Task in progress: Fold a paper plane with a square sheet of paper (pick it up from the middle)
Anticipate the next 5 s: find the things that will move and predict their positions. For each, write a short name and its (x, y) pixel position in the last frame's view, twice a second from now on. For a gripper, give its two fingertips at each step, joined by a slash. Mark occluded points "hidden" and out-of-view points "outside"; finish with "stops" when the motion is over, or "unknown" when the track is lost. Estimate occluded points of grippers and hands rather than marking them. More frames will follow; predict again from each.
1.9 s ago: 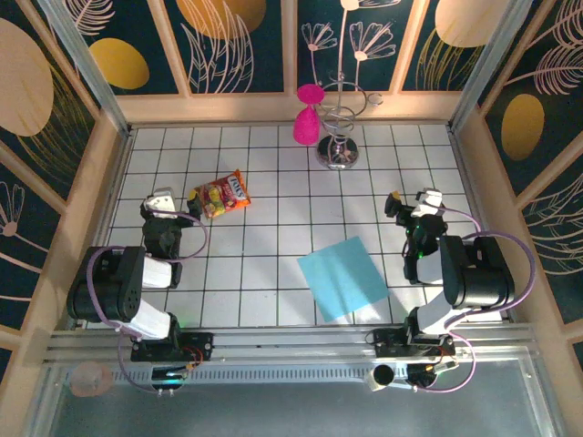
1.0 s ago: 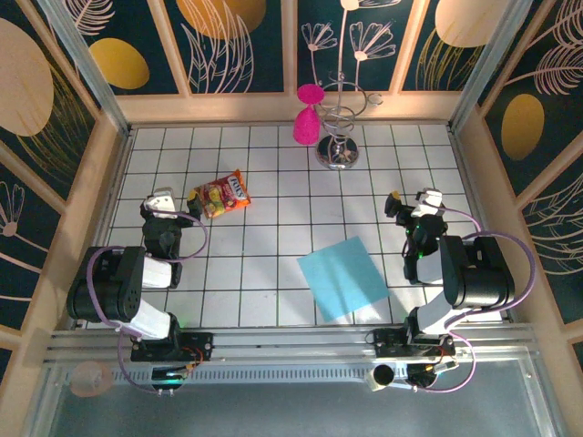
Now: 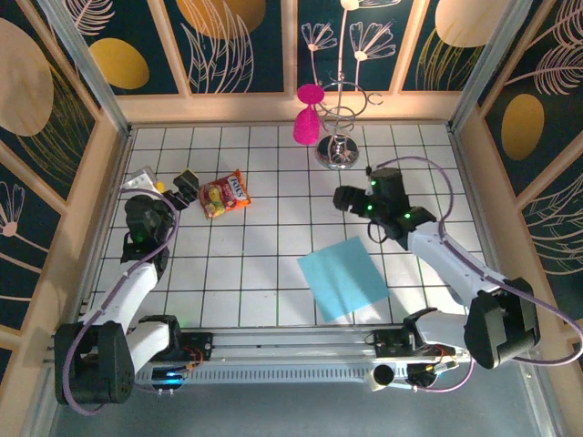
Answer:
light blue paper sheet: (343, 279) (343, 279) (336, 262) (330, 245) (327, 236) (327, 236) (317, 239) (308, 240) (308, 240) (305, 240) (301, 239)
robot's left gripper: (161, 182)/(187, 170) (185, 190)/(204, 179) (204, 191)/(225, 182) (228, 201)/(248, 192) (270, 210)/(289, 204) (305, 220)/(325, 214) (295, 228)/(316, 221) (282, 235)/(304, 228) (282, 241)/(305, 234) stops
robot's right gripper: (339, 194)/(363, 199) (314, 244)/(331, 249) (312, 246)/(328, 251) (313, 215)/(327, 224) (316, 194)/(328, 204) (338, 214)/(348, 221) (328, 223)/(337, 229) (323, 221)/(332, 227) (322, 231)/(329, 236) (311, 232)/(317, 236) (306, 232)/(310, 236)

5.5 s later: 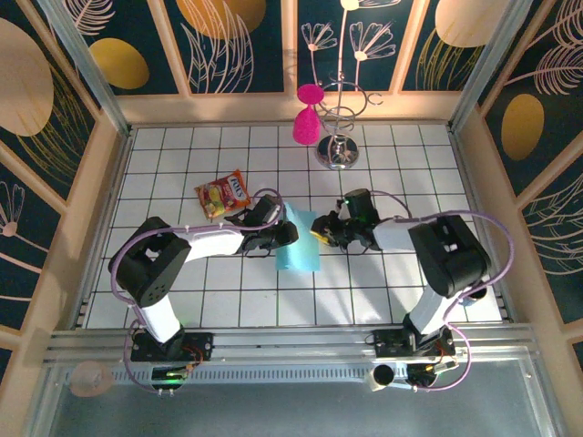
light blue paper sheet: (298, 239) (301, 221) (303, 204) (305, 199) (301, 210) (289, 225) (279, 236) (276, 243) stops
robot's left gripper: (284, 238)/(293, 235) (288, 206)/(294, 203) (300, 195)/(303, 192) (294, 198)/(297, 195) (289, 209)/(294, 204) (267, 233)/(281, 224) (248, 227)/(267, 217) (252, 238)/(268, 232) (256, 243)/(267, 240) (257, 246)/(267, 243) (257, 247)/(266, 244)
robot's right gripper: (310, 229)/(315, 234) (326, 210)/(332, 220) (316, 199)/(318, 208) (317, 200)/(317, 203) (317, 205)/(318, 206) (305, 212)/(305, 212) (282, 220)/(282, 220) (282, 233)/(282, 233) (283, 241)/(283, 241) (283, 241)/(283, 242) (295, 230)/(298, 233)

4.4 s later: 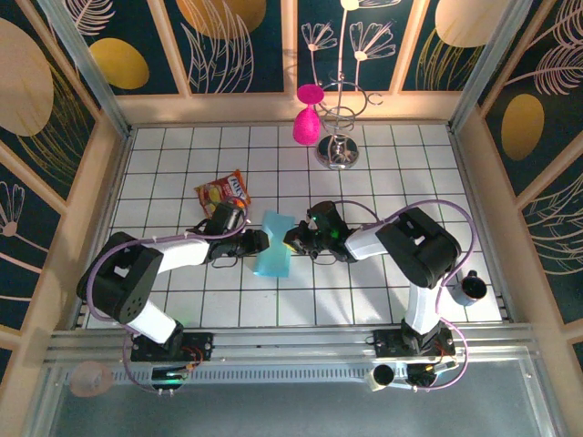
robot's right gripper: (283, 241)/(283, 241) (289, 230)/(293, 234) (301, 228)/(305, 230) (299, 228)/(302, 231) (297, 229)/(300, 231) (294, 229)/(297, 232) (293, 230)/(296, 232) (292, 233)/(294, 235) (291, 232)/(293, 233) (284, 234)/(286, 235) (285, 240)/(287, 241)

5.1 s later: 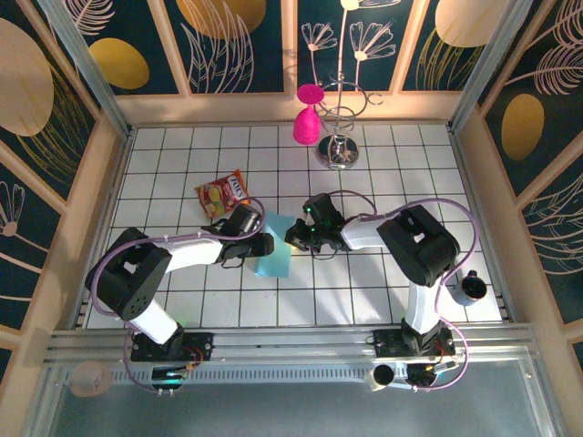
robot's left gripper: (257, 248)/(269, 247) (248, 232)/(263, 230) (277, 236)/(280, 235) (281, 237)/(281, 237) (276, 243)/(276, 243) (261, 249)/(261, 249) (270, 234)/(270, 234) (269, 244)/(269, 244) (248, 241)/(248, 241) (272, 230)/(272, 230) (257, 236)/(257, 236)

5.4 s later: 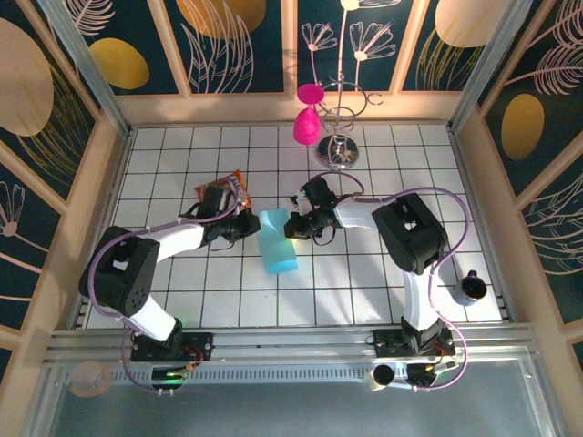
robot's left gripper: (259, 226)/(259, 226) (269, 229)/(269, 229) (248, 224)/(248, 224) (269, 215)/(269, 215) (261, 217)/(261, 217) (255, 202)/(256, 202) (261, 211)/(261, 211) (263, 204)/(263, 204) (275, 245)/(275, 245) (271, 252)/(271, 252) (267, 252)/(267, 252)

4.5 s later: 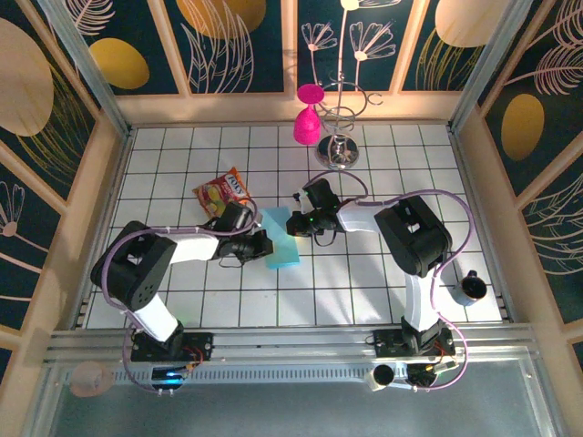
robot's left gripper: (272, 251)/(272, 251) (265, 252)/(265, 252) (275, 261)/(275, 261) (261, 272)/(261, 272) (274, 237)/(275, 236) (276, 239)/(278, 238) (274, 246)/(276, 244) (274, 245)/(276, 244) (275, 242)/(277, 241) (277, 228)/(280, 226) (279, 232)/(281, 232)
robot's right gripper: (290, 233)/(291, 233) (290, 233)/(291, 233) (290, 233)/(291, 233) (290, 233)/(291, 233) (295, 228)/(296, 228) (305, 235)/(314, 239) (300, 248)/(308, 252) (296, 253)/(302, 257) (298, 253)/(298, 254) (306, 259)/(306, 259) (305, 256)/(305, 256)

